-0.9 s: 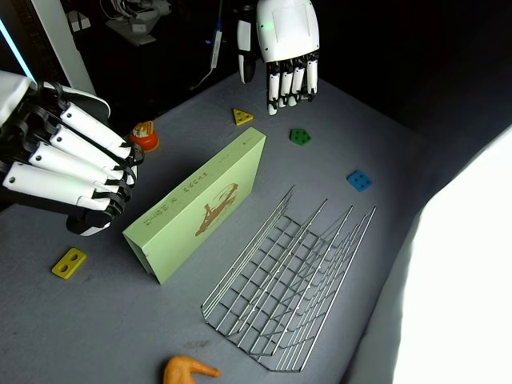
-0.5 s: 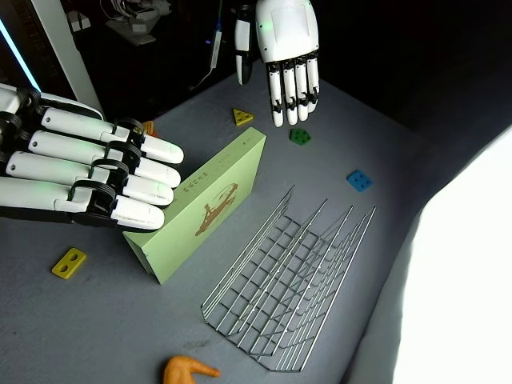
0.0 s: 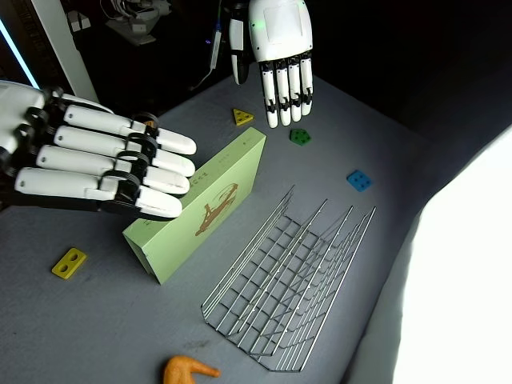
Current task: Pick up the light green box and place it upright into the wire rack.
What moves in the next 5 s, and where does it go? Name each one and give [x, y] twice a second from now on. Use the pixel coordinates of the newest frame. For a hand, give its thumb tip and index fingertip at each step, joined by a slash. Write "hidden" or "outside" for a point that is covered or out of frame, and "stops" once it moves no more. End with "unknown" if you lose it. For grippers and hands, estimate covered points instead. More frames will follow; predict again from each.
light green box: [197, 202] [197, 202] [197, 202] [197, 202] [197, 202] [195, 201] [186, 200] [185, 197] [190, 182] [212, 182] [239, 187]
left robot hand: [113, 116]/[195, 147] [159, 101]/[240, 138] [197, 130]/[280, 148] [201, 142]/[279, 154] [202, 154]/[276, 161] [195, 161]/[263, 172] [192, 164]/[227, 179] [192, 158]/[231, 175] [200, 134]/[240, 154] [226, 128]/[269, 149] [255, 134]/[297, 152]

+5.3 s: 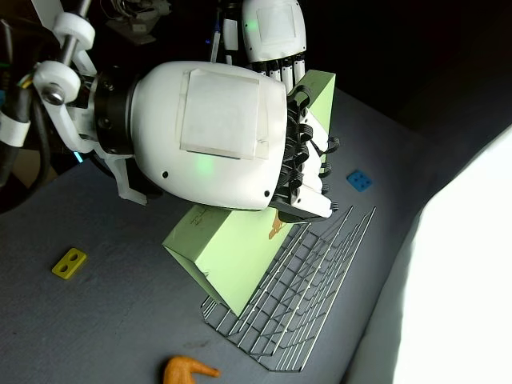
light green box: [256, 192] [261, 192] [258, 201] [258, 209] [255, 220] [257, 227] [260, 237] [265, 242] stops
left robot hand: [273, 141]/[314, 158] [278, 142]/[316, 159] [274, 154]/[310, 169] [273, 165]/[308, 180] [268, 181]/[301, 197] [269, 190]/[302, 207] [264, 199]/[304, 218] [250, 199]/[322, 224] [231, 181]/[316, 218] [210, 157]/[289, 206] [190, 132]/[261, 194]

